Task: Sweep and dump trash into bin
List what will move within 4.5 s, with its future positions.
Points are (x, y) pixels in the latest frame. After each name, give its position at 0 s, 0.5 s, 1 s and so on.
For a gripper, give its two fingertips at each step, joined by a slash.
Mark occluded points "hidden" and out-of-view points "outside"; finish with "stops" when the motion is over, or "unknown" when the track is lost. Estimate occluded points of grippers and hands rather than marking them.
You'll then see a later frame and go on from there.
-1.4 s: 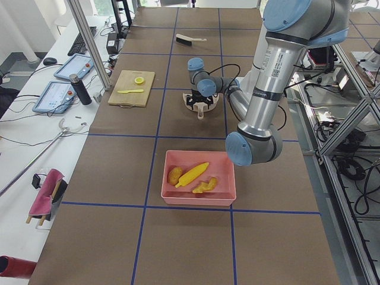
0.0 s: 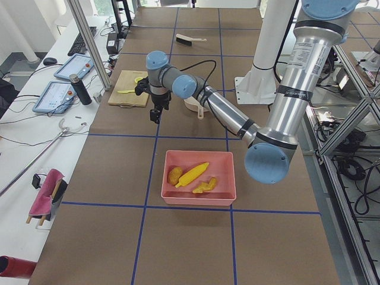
robot's left gripper: (157, 127)/(165, 114) (171, 177)/(171, 159) (178, 206)/(175, 185) (172, 220)/(171, 198) (173, 221)/(171, 199) (169, 217)/(166, 195) (171, 219)/(167, 197) (174, 221)/(170, 199) (175, 223)/(171, 201) (176, 224)/(172, 202)

